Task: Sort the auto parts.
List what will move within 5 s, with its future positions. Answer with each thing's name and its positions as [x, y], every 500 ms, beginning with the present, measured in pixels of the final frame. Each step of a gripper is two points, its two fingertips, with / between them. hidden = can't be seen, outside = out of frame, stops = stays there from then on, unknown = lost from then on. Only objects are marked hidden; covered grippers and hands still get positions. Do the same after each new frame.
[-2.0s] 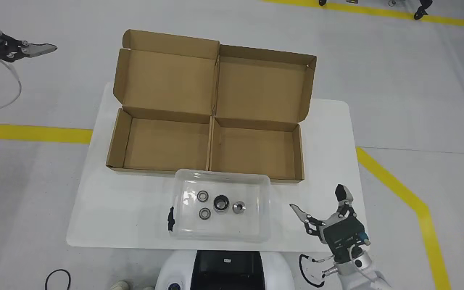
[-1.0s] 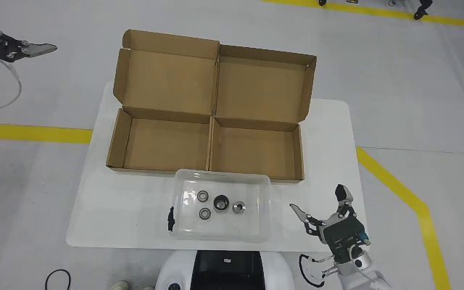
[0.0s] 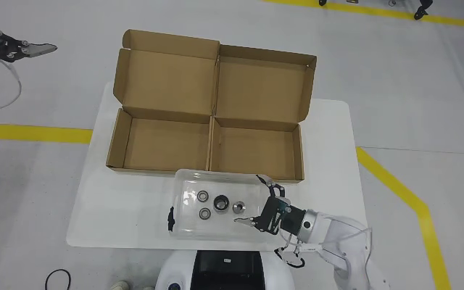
large dark metal sleeve: [221, 204] [221, 204] [221, 204] [221, 204] [221, 204] [221, 204] [221, 204] [213, 191] [209, 163] [216, 135] [225, 122]
robot's right gripper: [236, 225]/[257, 175] [235, 223]/[257, 173] [222, 222]/[233, 172] [219, 227]/[227, 181] [217, 223]/[224, 184] [216, 221]/[220, 190] [216, 211]/[218, 195] [209, 203]/[212, 185] [203, 182]/[207, 158] [210, 154]/[215, 125] [221, 141]/[227, 111]

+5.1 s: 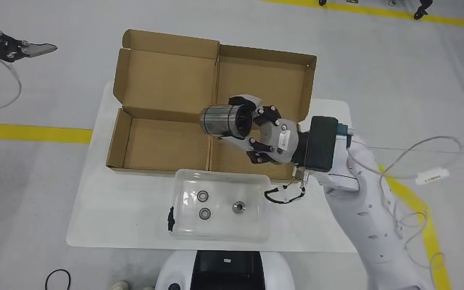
large dark metal sleeve: [226, 121] [220, 137] [220, 145] [228, 139] [230, 141] [232, 145] hidden hidden [233, 147] stops
robot's right gripper: [222, 141]/[229, 111] [209, 154]/[215, 132] [209, 161]/[215, 144] [218, 150]/[225, 134] [221, 149]/[228, 136] [221, 152]/[228, 141] [223, 152]/[231, 140] [217, 159]/[239, 125] [211, 187]/[227, 138] [212, 214]/[225, 163] [222, 216]/[233, 176]

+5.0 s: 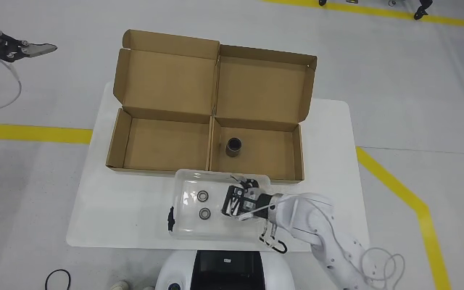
small silver metal sleeve: hidden hidden hidden hidden hidden [229, 194] [220, 180] [218, 167] [221, 157] [223, 147] [230, 143]
robot's right gripper: [223, 216]/[234, 176] [225, 216]/[233, 187] [229, 222]/[237, 196] [232, 218]/[237, 202] [233, 211]/[235, 205] [224, 202]/[225, 195] [217, 189]/[218, 181] [213, 178]/[214, 168] [216, 169]/[218, 159] [219, 158]/[221, 148] [221, 146]/[224, 139]

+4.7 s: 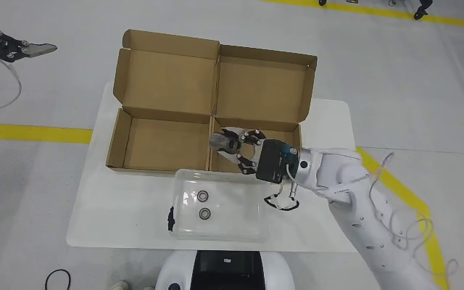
small silver metal sleeve: [224, 143] [234, 143] [243, 144] [251, 148] [252, 150] [251, 152] [251, 153] hidden [251, 153] stops
robot's right gripper: [218, 152]/[220, 143] [225, 146]/[228, 139] [238, 147]/[241, 142] [245, 150]/[248, 145] [247, 153]/[251, 149] [246, 153]/[249, 150] [241, 156]/[252, 144] [229, 162]/[239, 145] [200, 198]/[208, 174] [194, 206]/[198, 190] [194, 205]/[198, 191]

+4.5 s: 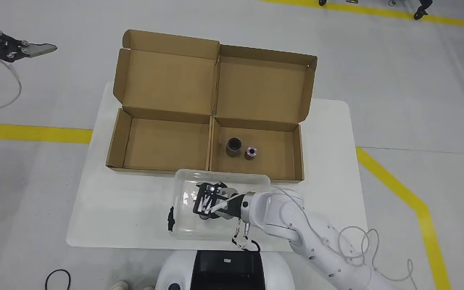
small metal gear: hidden hidden hidden hidden hidden hidden hidden hidden [190, 178] [193, 153] [199, 145]
robot's right gripper: [194, 206]/[198, 190] [194, 205]/[198, 191] [192, 210]/[197, 195] [195, 209]/[201, 192] [195, 209]/[203, 187] [197, 210]/[204, 187] [198, 197]/[199, 192] [190, 199]/[192, 194] [192, 184]/[194, 177] [190, 163]/[192, 154] [202, 155]/[205, 144]

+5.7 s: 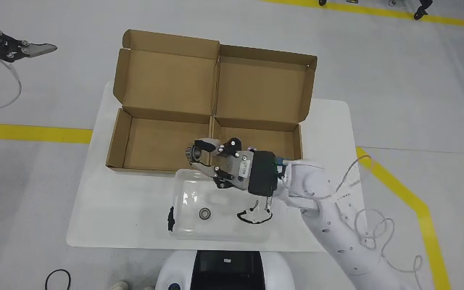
small metal gear: [193, 154] [182, 154] [170, 154] hidden hidden hidden hidden [178, 154] stops
robot's right gripper: [191, 165]/[193, 156] [175, 170]/[177, 163] [164, 163]/[166, 157] [168, 155]/[170, 150] [172, 154]/[175, 148] [161, 153]/[169, 136] [150, 165]/[157, 144] [168, 196]/[173, 171] [187, 214]/[191, 188] [199, 225]/[201, 203] [202, 227]/[202, 204]

